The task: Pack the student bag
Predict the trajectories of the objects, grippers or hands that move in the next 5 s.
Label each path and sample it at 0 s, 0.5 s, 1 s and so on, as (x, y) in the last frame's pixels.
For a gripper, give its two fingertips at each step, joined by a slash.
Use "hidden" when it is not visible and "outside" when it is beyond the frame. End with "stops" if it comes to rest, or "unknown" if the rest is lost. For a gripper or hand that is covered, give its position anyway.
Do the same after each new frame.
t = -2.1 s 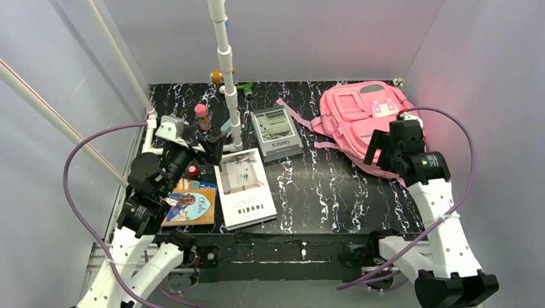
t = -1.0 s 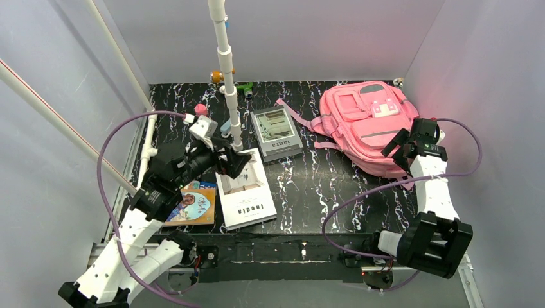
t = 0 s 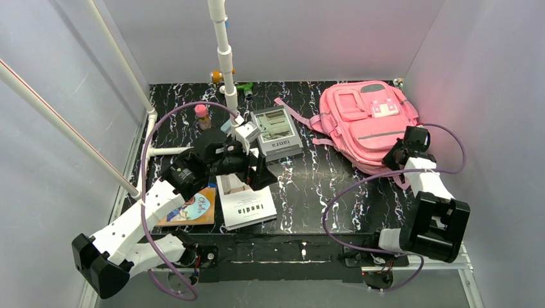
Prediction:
pink backpack: (369, 127) (352, 127) (342, 133) (341, 136) (341, 136) (343, 137) (345, 138) (351, 141) (360, 144) (364, 144) (365, 143)
robot's left gripper: (261, 163)/(278, 179) (273, 157)/(290, 169) (285, 153)/(300, 176) (291, 147)/(301, 170) (303, 138)/(311, 155) (310, 141)/(316, 157) (315, 148)/(316, 150) (319, 147)/(320, 148) (323, 149)/(324, 150) stops
robot's right gripper: (385, 162)/(386, 163) (366, 154)/(366, 154) (362, 152)/(362, 152) (364, 151)/(364, 151) (364, 151)/(364, 151) (365, 148)/(365, 148) (365, 150)/(375, 153) (343, 147)/(361, 147) (312, 158)/(319, 157) (323, 151)/(329, 152) (322, 148)/(326, 149)

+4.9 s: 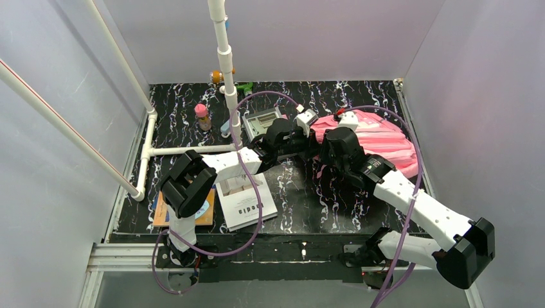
pink backpack: (365, 144) (365, 142) (365, 140) (364, 139) (363, 138) (362, 138) (359, 141) (352, 151) (348, 155) (349, 154) (348, 150)
robot's left gripper: (325, 150)/(326, 151) (326, 150)/(327, 151) (326, 150)/(327, 150) (328, 150)/(329, 151) (326, 149)/(327, 150) (324, 150)/(325, 150) (325, 149)/(326, 150) (317, 154)/(322, 162) (339, 159)/(344, 181) (347, 164)/(347, 166) (330, 149)/(331, 150)
robot's right gripper: (322, 148)/(326, 149) (323, 146)/(331, 148) (330, 146)/(334, 147) (335, 148)/(337, 148) (336, 149)/(336, 149) (336, 151)/(336, 151) (374, 158)/(374, 158) (369, 166)/(369, 166) (363, 168)/(363, 168) (365, 167)/(365, 167) (398, 153)/(398, 153)

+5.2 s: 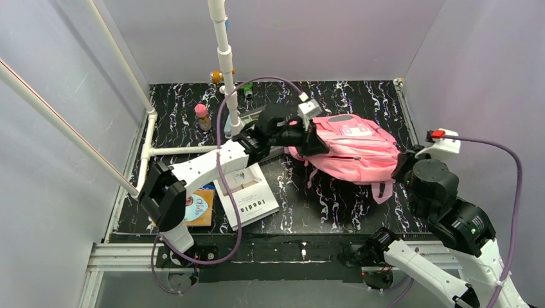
robot's right gripper: (401, 153)/(401, 153) (353, 154)/(362, 152) (346, 167)/(357, 163) (347, 164)/(357, 158) (347, 162)/(359, 155) (351, 165)/(355, 162) (383, 154)/(383, 154) (361, 159)/(370, 155) (351, 167)/(363, 158) (359, 160)/(359, 160) (370, 155)/(370, 155)

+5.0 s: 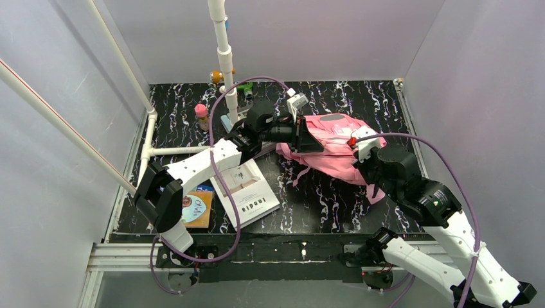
pink backpack: (338, 148) (338, 149) (341, 157) (342, 160) (342, 159) (342, 161) (345, 163) (342, 164) (335, 163) (334, 164) (332, 167)
grey book: (256, 132) (255, 130) (255, 129) (255, 129) (253, 128) (253, 125) (255, 124) (254, 124) (253, 122) stops
robot's left gripper: (323, 148)/(324, 148) (323, 147)/(324, 148) (318, 150)/(318, 151) (318, 150)/(318, 151) (317, 151)/(318, 152) (329, 158)/(335, 174) (341, 160)/(346, 173) (342, 160)/(343, 162) (333, 164)/(334, 166) (334, 166)/(335, 168) (334, 169)/(334, 171)
robot's right gripper: (361, 158)/(361, 158) (394, 156)/(394, 156) (408, 161)/(409, 161) (380, 168)/(402, 177) (368, 182)/(378, 191) (372, 177)/(373, 177) (369, 177)/(370, 178) (369, 169)/(381, 172) (374, 160)/(388, 164) (355, 167)/(365, 169) (360, 161)/(372, 165)

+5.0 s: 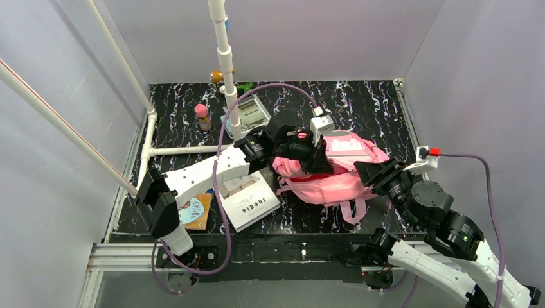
pink backpack: (332, 167) (332, 168) (332, 168) (325, 176) (326, 171) (340, 163) (359, 152) (356, 136) (358, 126) stops
robot's left gripper: (334, 170)/(334, 171) (334, 170)/(335, 172) (332, 167)/(333, 169) (312, 149)/(312, 151) (309, 140)/(310, 142) (355, 123)/(355, 125) (354, 119)/(353, 122) (341, 137)/(341, 144) (297, 129)/(309, 139) (230, 176)/(250, 170) (214, 209)/(233, 197)
robot's right gripper: (356, 161)/(363, 164) (352, 162)/(357, 164) (373, 159)/(373, 159) (394, 158)/(394, 158) (385, 160)/(385, 160) (391, 142)/(414, 148) (378, 147)/(401, 150) (350, 159)/(372, 163) (315, 169)/(339, 169) (278, 185)/(298, 182) (271, 186)/(289, 185)

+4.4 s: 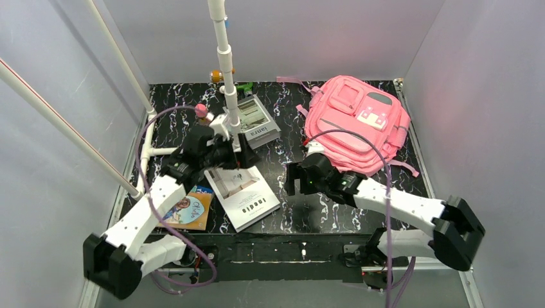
white book: (241, 190) (244, 188) (247, 187) (250, 186) (252, 186) (254, 187) (255, 187) (253, 186) (251, 185) (251, 185) (261, 183)
robot's left gripper: (241, 159)/(261, 158) (217, 203)/(237, 192) (226, 208)/(234, 202) (234, 204)/(235, 203) (236, 203)/(238, 202) (240, 202)/(241, 201) (243, 201)/(244, 200) (244, 201)/(245, 200) (243, 204)/(244, 202) (246, 202)/(246, 201) (243, 209)/(252, 198)
robot's right gripper: (286, 186)/(307, 182) (274, 183)/(292, 182) (268, 186)/(285, 185) (272, 188)/(287, 187) (285, 195)/(299, 202) (285, 197)/(294, 212) (281, 197)/(289, 213) (284, 189)/(289, 203) (285, 189)/(287, 198) (275, 183)/(279, 194) (281, 183)/(283, 190)

